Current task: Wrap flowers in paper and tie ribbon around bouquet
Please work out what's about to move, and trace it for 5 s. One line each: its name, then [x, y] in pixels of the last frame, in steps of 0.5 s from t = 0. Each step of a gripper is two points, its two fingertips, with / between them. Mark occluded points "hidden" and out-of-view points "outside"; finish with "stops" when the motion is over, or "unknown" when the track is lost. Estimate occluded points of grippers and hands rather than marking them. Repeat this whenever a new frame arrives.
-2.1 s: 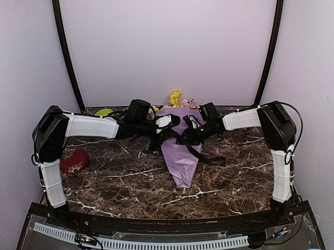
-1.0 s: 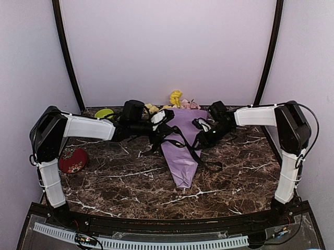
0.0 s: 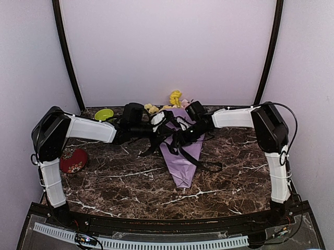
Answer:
robot's left gripper: [174, 132]/[174, 133] [174, 133]/[174, 133] [174, 135]/[174, 135] [173, 135]/[173, 135] [173, 136]/[173, 136] [172, 136]/[172, 136] [169, 138]/[169, 139] [166, 137]/[169, 149] [139, 139]/[144, 149] [136, 148]/[140, 154] [138, 149]/[138, 149]
robot's right gripper: [172, 146]/[175, 146] [179, 157]/[181, 156] [195, 143]/[198, 143] [182, 149]/[186, 148] [180, 149]/[187, 151] [181, 149]/[182, 149] [179, 148]/[179, 148] [184, 150]/[184, 150] stops

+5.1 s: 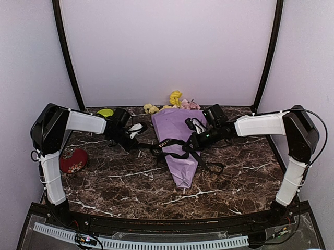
black printed ribbon: [184, 152] [177, 146] [178, 136] [176, 138] [175, 142] [175, 139] [175, 137] [175, 134] [176, 134] [179, 135] [183, 152]
robot's left gripper: [137, 147]/[137, 147] [122, 140]/[122, 140] [115, 138]/[115, 138] [108, 143]/[108, 143] [105, 141]/[105, 141] [111, 125]/[112, 125] [120, 122]/[121, 122] [137, 116]/[137, 116] [138, 114]/[138, 114] [93, 117]/[93, 117] [62, 147]/[62, 147]
robot's right gripper: [183, 150]/[183, 150] [192, 147]/[192, 147] [199, 118]/[199, 118] [210, 127]/[210, 128] [210, 128]/[210, 128] [195, 118]/[196, 118] [191, 114]/[191, 114] [185, 107]/[185, 107] [186, 108]/[186, 108] [235, 123]/[235, 123] [266, 155]/[266, 155]

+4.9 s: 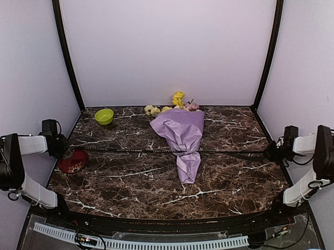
black printed ribbon: [184, 152] [182, 155] [177, 154] [175, 152] [176, 150] [183, 148] [191, 147] [191, 141] [190, 132] [193, 133] [196, 138]
robot's left gripper: [63, 147]/[63, 147] [58, 150]/[58, 150] [67, 129]/[67, 129] [111, 91]/[111, 91] [123, 103]/[124, 104] [131, 124]/[142, 133] [180, 147]/[186, 159] [183, 148]/[188, 161] [182, 150]/[186, 163] stops
robot's right gripper: [265, 154]/[265, 154] [266, 158]/[266, 158] [260, 144]/[260, 144] [236, 110]/[236, 110] [223, 100]/[223, 100] [211, 100]/[211, 100] [207, 98]/[207, 98] [205, 88]/[205, 88] [208, 72]/[208, 72] [219, 71]/[219, 71] [235, 79]/[235, 79]

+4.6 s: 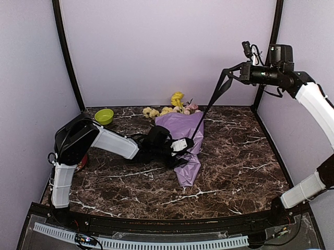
purple-wrapped flower bouquet: [181, 134] [181, 134] [181, 134] [181, 134] [181, 134] [179, 134] [174, 134] [175, 138] [175, 141] stops
black printed ribbon: [194, 133] [196, 140] [187, 147] [191, 143] [189, 144] [185, 145] [177, 150] [183, 156] [187, 160] [180, 157] [182, 156]
robot's left gripper: [182, 151]/[185, 163] [181, 149]/[185, 163] [172, 137]/[178, 152] [134, 152]/[146, 161] [134, 156]/[135, 156] [99, 150]/[99, 150] [81, 153]/[81, 153] [79, 153]/[79, 153] [102, 132]/[102, 132] [140, 86]/[140, 86] [152, 84]/[152, 85]
robot's right gripper: [226, 72]/[226, 72] [232, 86]/[232, 86] [218, 96]/[218, 96] [219, 90]/[219, 90] [219, 84]/[219, 84] [228, 83]/[228, 83] [259, 119]/[259, 119] [271, 145]/[271, 145] [256, 138]/[256, 138] [216, 131]/[229, 132] [160, 147]/[165, 138]

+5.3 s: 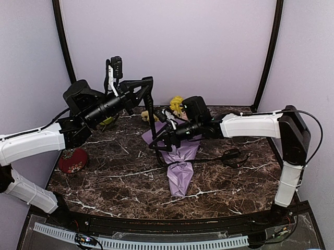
black printed ribbon: [182, 156] [181, 155] [180, 156] [185, 158] [188, 160] [188, 160] [188, 160] [188, 161] [188, 161] [183, 156] [177, 149]
robot's left gripper: [151, 82]/[152, 82] [149, 79]/[150, 79] [127, 91]/[127, 91] [124, 147]/[137, 151] [154, 153]/[162, 167] [166, 154]/[171, 164] [169, 156]/[169, 156] [171, 159]/[172, 160] [177, 165]/[177, 166] stops
robot's right gripper: [150, 148]/[153, 140] [150, 147]/[151, 146] [155, 152]/[155, 152] [158, 152]/[158, 152] [158, 151]/[158, 151] [158, 147]/[158, 147] [159, 147]/[161, 144] [211, 135]/[220, 135] [224, 163]/[236, 163] [225, 162]/[225, 162] [165, 114]/[165, 114]

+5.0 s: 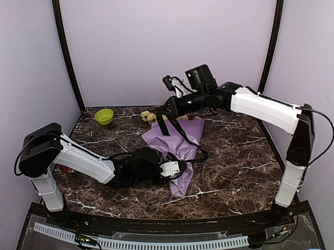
black printed ribbon: [176, 148] [165, 152] [169, 159] [169, 159] [169, 159] [169, 159] [169, 159] [168, 159] [167, 159] [163, 159] [161, 159]
robot's left gripper: [175, 167]/[175, 167] [173, 171]/[173, 172] [171, 172]/[171, 172] [172, 172]/[172, 173] [171, 170]/[172, 171] [171, 169]/[171, 170] [169, 167]/[169, 168] [166, 166]/[168, 170] [159, 160]/[166, 173] [141, 139]/[155, 149] [119, 151]/[134, 152]
robot's right gripper: [160, 113]/[160, 113] [121, 141]/[129, 137] [160, 131]/[175, 126] [163, 155]/[172, 155] [163, 160]/[171, 161] [165, 162]/[165, 162] [163, 159]/[163, 159] [162, 157]/[162, 157] [162, 157]/[162, 157] [162, 154]/[162, 154] [163, 152]/[163, 152]

